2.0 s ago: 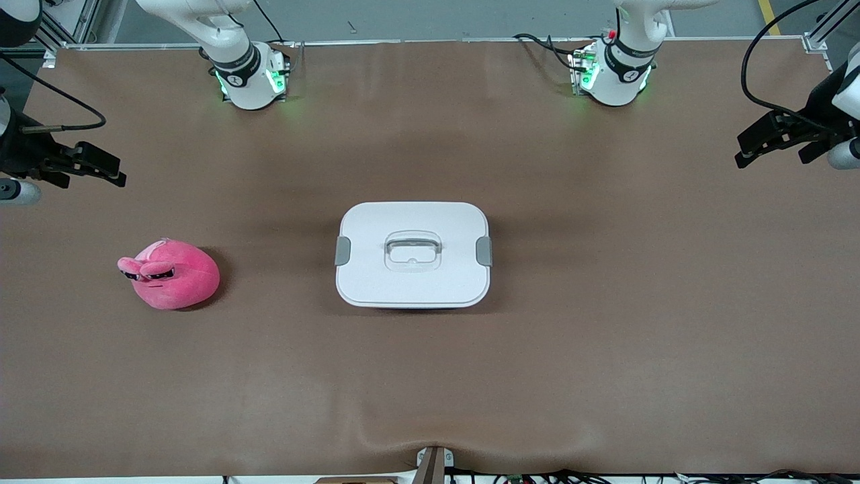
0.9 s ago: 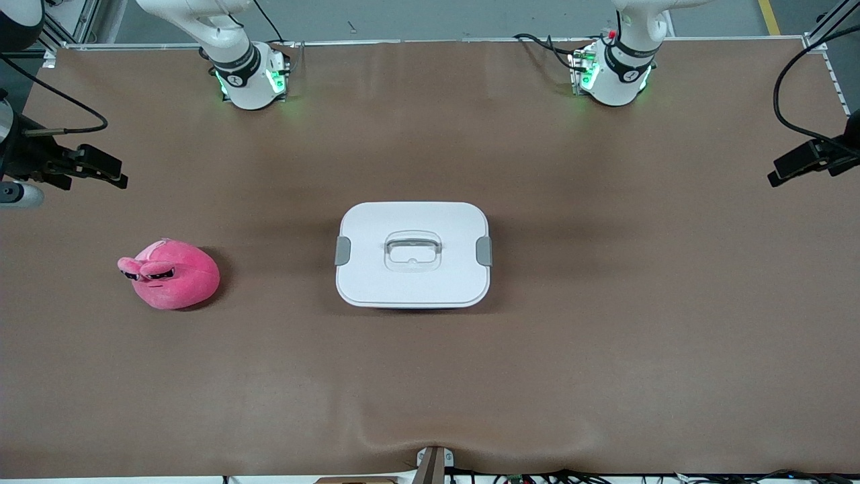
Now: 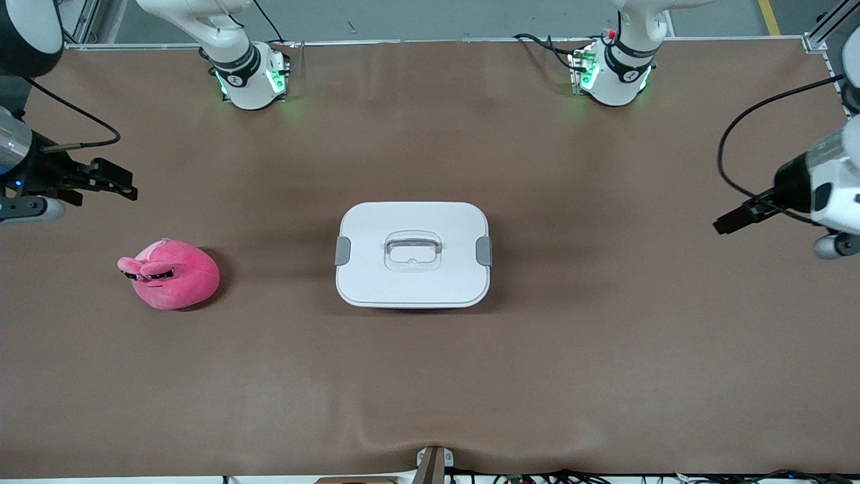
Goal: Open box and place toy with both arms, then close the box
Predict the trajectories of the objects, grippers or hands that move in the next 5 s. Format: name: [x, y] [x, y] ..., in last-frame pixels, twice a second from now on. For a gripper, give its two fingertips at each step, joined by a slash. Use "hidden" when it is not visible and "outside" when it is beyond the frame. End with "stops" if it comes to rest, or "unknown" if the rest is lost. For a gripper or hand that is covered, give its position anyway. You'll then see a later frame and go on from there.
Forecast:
pink plush toy: [172, 274] [172, 274] [172, 274] [172, 274] [172, 274] [172, 274] [172, 274] [175, 282] [176, 287] [185, 286] [202, 286]
robot's left gripper: [719, 229]/[762, 207] [650, 253]/[683, 221] [571, 268]/[592, 229] [503, 271]/[511, 229] [468, 271]/[469, 229] [445, 272]/[443, 231] [429, 262]/[428, 224] [422, 261]/[422, 224] [414, 262]/[416, 226] stops
robot's right gripper: [83, 200]/[134, 195] [96, 220]/[143, 203] [116, 260]/[154, 232] [120, 273]/[151, 240] [138, 282]/[162, 245] [149, 287]/[166, 250] [157, 276]/[163, 262] [157, 275]/[159, 271] [146, 286]/[148, 282] [142, 286]/[145, 281] [156, 284]/[160, 279]

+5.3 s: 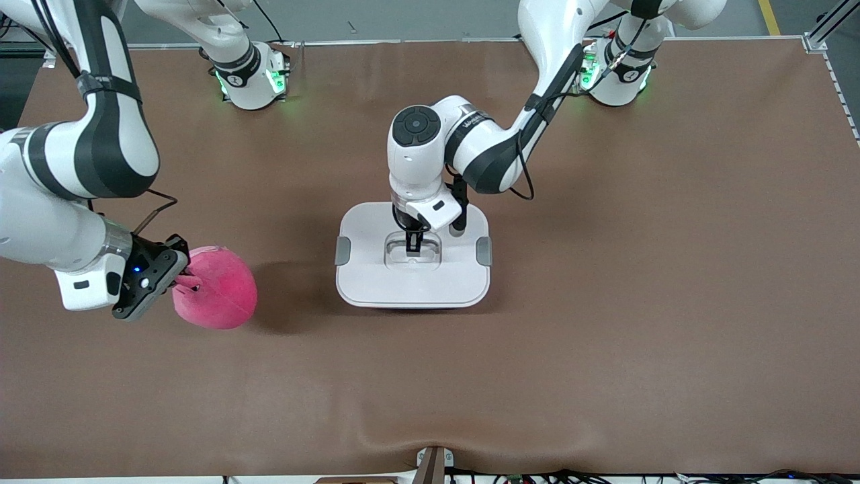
pink plush toy: [214, 286] [216, 286] [223, 279] [225, 271] [231, 260] [235, 253] [273, 241] [320, 237] [357, 236] [376, 239] [383, 245]
white box lid with handle: [413, 254] [413, 254] [413, 251] [412, 251] [411, 251] [419, 251] [451, 268] [486, 283] [516, 293] [546, 297] [582, 293]
robot's left gripper: [413, 254]/[414, 233] [413, 249]/[414, 240] [414, 246]/[414, 243] [413, 246]/[414, 243] [413, 246]/[413, 243] [419, 245]/[420, 242] [450, 263]/[450, 260] [488, 279]/[488, 275] [520, 290]/[519, 286] [545, 296]/[545, 293] [586, 290]/[585, 287]
robot's right gripper: [185, 281]/[188, 277] [190, 280]/[194, 276] [196, 272]/[200, 268] [198, 262]/[202, 259] [202, 253]/[206, 250] [207, 245]/[212, 243] [243, 235]/[247, 234] [299, 224]/[303, 223] [341, 229]/[344, 228] [356, 233]/[360, 232] [366, 244]/[369, 244]

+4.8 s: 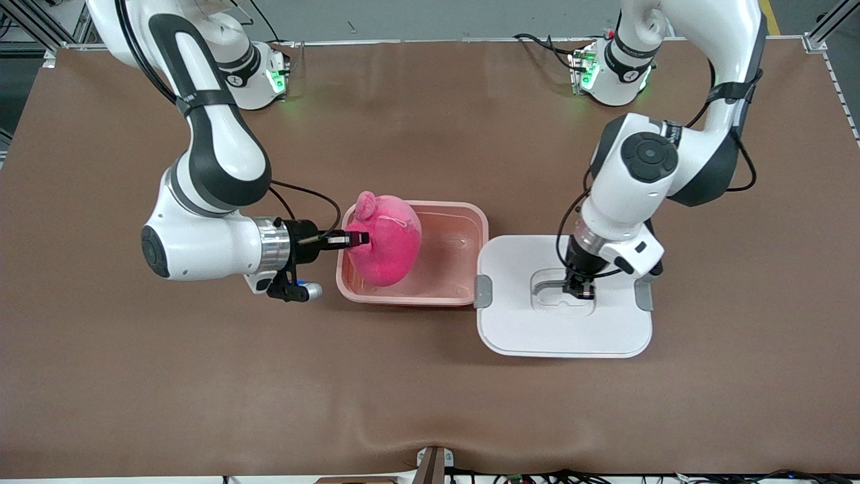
pink plush toy: [383, 239] [383, 251] [394, 254] [406, 257] [412, 258] [416, 257] stops
white box lid with handle: [564, 296] [602, 290] [607, 289] [612, 287] [612, 285] [609, 283] [606, 282] [605, 281] [605, 281] [605, 281] [597, 279]
robot's left gripper: [566, 291]/[566, 288] [606, 285]/[606, 282] [612, 284]/[612, 281] [622, 281]/[621, 278] [616, 277]/[615, 274] [610, 275]/[609, 272] [609, 275]/[609, 272] [610, 275]/[609, 272] [610, 275]/[609, 272] [609, 275]/[609, 272] [603, 273]/[603, 270]
robot's right gripper: [364, 236]/[367, 236] [367, 250]/[371, 251] [367, 261]/[371, 262] [404, 257]/[408, 257] [443, 256]/[447, 256] [451, 258]/[457, 256] [439, 260]/[464, 254] [436, 263]/[470, 253] [431, 262]/[467, 250] [326, 269]/[362, 261] [193, 255]/[231, 244]

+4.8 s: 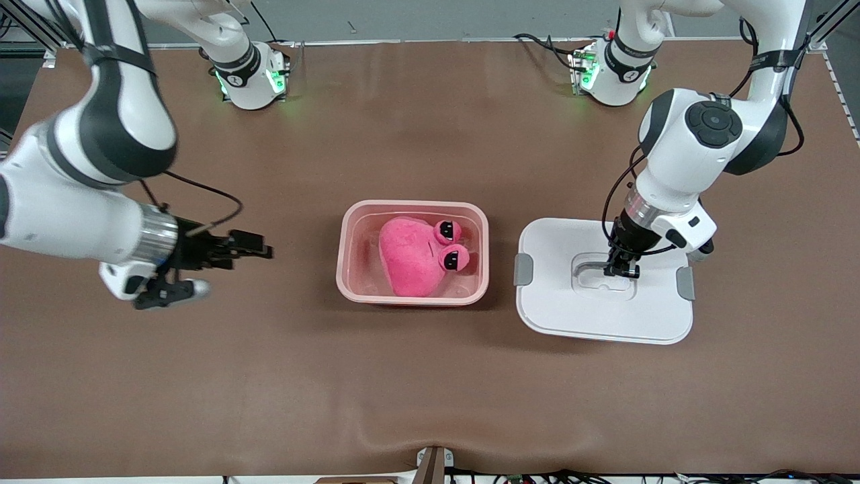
white box lid with handle: [605, 281] [581, 276] [541, 275] [508, 273] [480, 267] [466, 266] [452, 263] [433, 259] [415, 254] stops
robot's left gripper: [608, 275]/[608, 272] [587, 270]/[586, 267] [548, 269]/[548, 266] [515, 268]/[514, 265] [485, 262]/[484, 259] [469, 260]/[469, 257] [450, 260]/[450, 257] [437, 255]/[437, 252] [417, 248]/[417, 245] stops
robot's right gripper: [231, 263]/[268, 252] [108, 232]/[155, 223] [62, 193]/[111, 188] [43, 172]/[95, 171] [55, 164]/[106, 164] [45, 163]/[98, 165] [44, 168]/[96, 170] [9, 165]/[61, 169] [9, 167]/[61, 168] [20, 175]/[71, 176] [13, 174]/[67, 174]

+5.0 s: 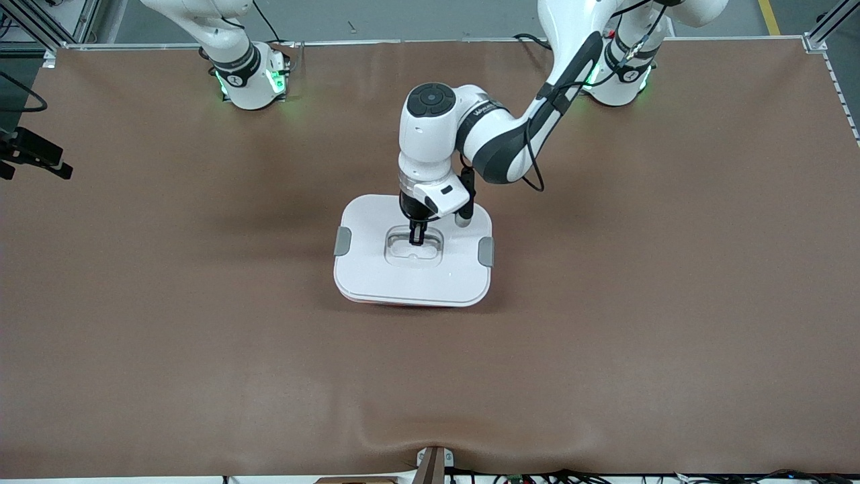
robot's right gripper: [14, 174]/[68, 174] [20, 164]/[75, 165] [30, 163]/[83, 166] stops

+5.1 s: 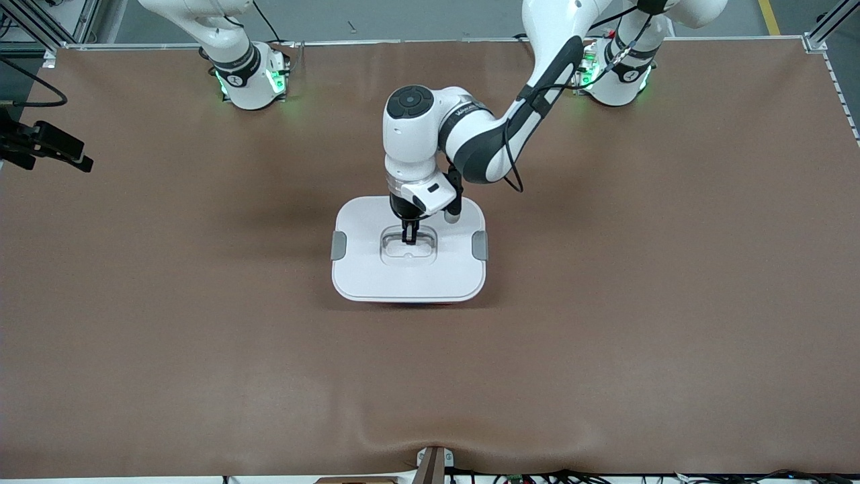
robot's left gripper: [410, 243]/[410, 240] [414, 254]/[416, 232] [441, 259]/[446, 223] [482, 276]/[492, 237] [527, 296]/[542, 256] [555, 302]/[579, 265] [582, 303]/[613, 269] [629, 308]/[664, 278] [678, 299]/[717, 273] [690, 265]/[734, 244] [706, 213]/[756, 196]
robot's right gripper: [35, 164]/[89, 167] [36, 166]/[89, 168] [37, 167]/[90, 169] [41, 165]/[92, 172] [42, 160]/[94, 167] [54, 157]/[107, 162] [54, 158]/[107, 162] [53, 161]/[107, 165] stops

